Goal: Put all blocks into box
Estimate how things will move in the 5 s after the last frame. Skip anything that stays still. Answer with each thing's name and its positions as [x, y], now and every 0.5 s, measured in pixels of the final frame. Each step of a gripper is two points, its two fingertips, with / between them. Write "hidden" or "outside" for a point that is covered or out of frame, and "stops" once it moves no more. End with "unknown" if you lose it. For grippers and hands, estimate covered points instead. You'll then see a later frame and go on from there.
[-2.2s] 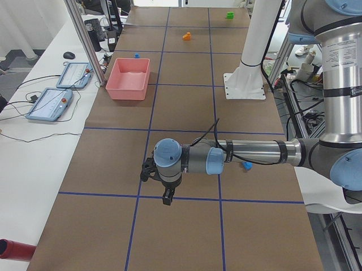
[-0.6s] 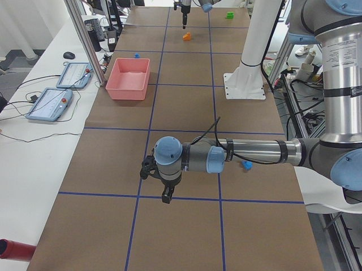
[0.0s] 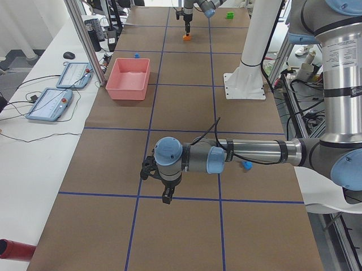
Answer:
orange block: [187, 37] [187, 37] [172, 38] [156, 40] [143, 46] [135, 61] [138, 79] stops
robot's left gripper: [169, 199]/[176, 179] [169, 199]/[176, 179] [169, 199]/[176, 179] [169, 198]/[175, 178] [169, 198]/[175, 178] [169, 198]/[176, 178] [169, 198]/[176, 179] [161, 189]/[169, 170] [153, 173]/[164, 156] [162, 161]/[172, 147] [170, 160]/[182, 149]
robot's right gripper: [188, 36]/[187, 31] [188, 38]/[188, 36] [181, 37]/[180, 35] [160, 37]/[160, 35] [139, 47]/[141, 45] [133, 63]/[135, 60] [135, 70]/[137, 64] [131, 62]/[134, 55] [135, 44]/[136, 38] [149, 33]/[150, 28] [161, 28]/[161, 22]

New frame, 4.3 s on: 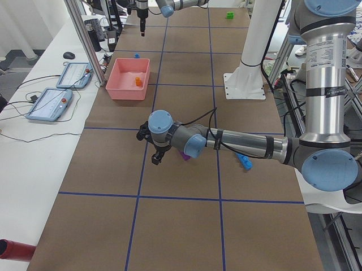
purple block: [184, 154] [184, 154] [184, 154] [185, 153] [185, 151] [185, 150] [177, 128] [165, 97] [152, 80] [138, 78] [124, 76]
robot's left gripper: [159, 162]/[169, 146] [168, 160]/[180, 149] [174, 157]/[186, 148] [177, 156]/[188, 148] [180, 157]/[190, 149] [183, 153]/[187, 150] [180, 134]/[183, 129] [169, 97]/[170, 93] [153, 75]/[154, 71] [133, 72]/[134, 68] [126, 77]/[127, 73]
robot's right gripper: [143, 37]/[144, 31] [159, 29]/[159, 23] [162, 27]/[162, 22] [163, 28]/[162, 22] [163, 28]/[162, 22] [163, 28]/[162, 22] [163, 28]/[162, 22] [162, 28]/[162, 22] [163, 28]/[163, 22] [168, 24]/[167, 19] [167, 25]/[166, 20]

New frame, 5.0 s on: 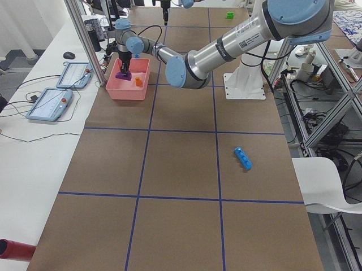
purple block: [123, 76] [129, 80] [134, 85] [134, 85] hidden hidden hidden [134, 85] stops
small blue block: [137, 56] [137, 56] [137, 56] hidden hidden [137, 56] [131, 49] [125, 40] [129, 55] [137, 74] [138, 73]
robot's left gripper: [126, 77]/[127, 74] [129, 80]/[132, 75] [126, 77]/[131, 69] [121, 82]/[129, 73] [120, 105]/[130, 94] [125, 115]/[135, 103] [126, 117]/[137, 105] [139, 132]/[148, 119] [155, 142]/[164, 128] [158, 140]/[166, 125] [162, 138]/[169, 123]
robot's right gripper: [167, 26]/[166, 20] [159, 29]/[158, 24] [147, 33]/[147, 27] [136, 43]/[137, 37] [136, 55]/[137, 49] [138, 61]/[139, 56] [134, 56]/[135, 53] [125, 41]/[127, 39] [127, 50]/[129, 48] [130, 58]/[134, 54] [132, 48]/[138, 42]

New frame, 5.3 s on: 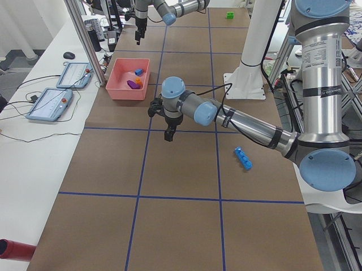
long blue block: [243, 159] [243, 159] [243, 159] [243, 159] [243, 159] [241, 152] [239, 145] [236, 137] [219, 116] [196, 90] [173, 71]
robot's left gripper: [171, 140]/[179, 125] [193, 149]/[203, 135] [213, 157]/[224, 147] [228, 158]/[239, 149] [235, 159]/[246, 150] [239, 160]/[248, 153] [241, 157]/[245, 154] [236, 143]/[239, 139] [222, 115]/[224, 110] [197, 88]/[198, 83] [171, 72]/[172, 67]
robot's right gripper: [140, 45]/[144, 39] [155, 35]/[158, 29] [166, 23]/[167, 16] [176, 14]/[175, 7] [178, 12]/[178, 5] [179, 12]/[178, 5] [179, 12]/[178, 5] [179, 12]/[178, 6] [179, 12]/[179, 6] [183, 8]/[182, 2] [191, 4]/outside

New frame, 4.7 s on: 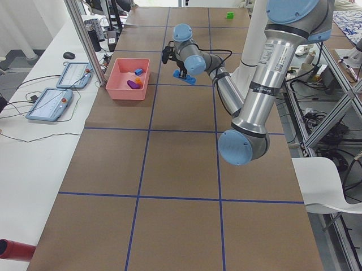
long blue block: [184, 77] [162, 66] [140, 56] [131, 72] [125, 82] hidden hidden hidden hidden hidden hidden
robot's left gripper: [185, 80]/[186, 75] [160, 64]/[160, 60] [140, 57]/[140, 53] [124, 66]/[124, 63] [125, 72]/[126, 67] [137, 77]/[141, 67] [148, 97]/[154, 86] [151, 101]/[158, 91] stops
robot's right gripper: [187, 6]/[185, 0] [195, 4]/outside [200, 7]/[198, 3] [204, 9]/[202, 4] [206, 9]/[204, 5] [213, 10]/[212, 6] [224, 13]/[222, 9] [230, 15]/[228, 11] [231, 16]/[230, 12] [228, 15]/[228, 14] [224, 16]/[223, 14]

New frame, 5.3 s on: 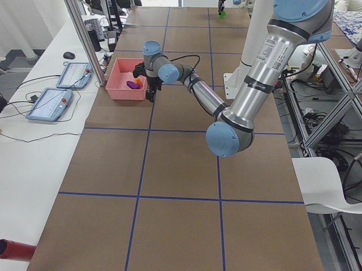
green block: [222, 15] [217, 12] [208, 9] [193, 7] [177, 5] [163, 9] [153, 22] [146, 36] [138, 51] [132, 67] [129, 78]
robot's left gripper: [152, 102]/[159, 91] [152, 102]/[159, 91] [152, 105]/[159, 94] [146, 114]/[154, 103] [142, 127]/[150, 114] [138, 166]/[147, 150] [147, 190]/[154, 170] stops
robot's right gripper: [220, 15]/[220, 14] [217, 14]/[216, 13] [208, 8]/[207, 7] [191, 1]/outside [174, 1]/outside [161, 9]/[161, 8] [149, 19]/[149, 18] [136, 33]/[137, 31] [129, 52]/[130, 50] [131, 64]/[132, 61] [130, 64]/[133, 57]

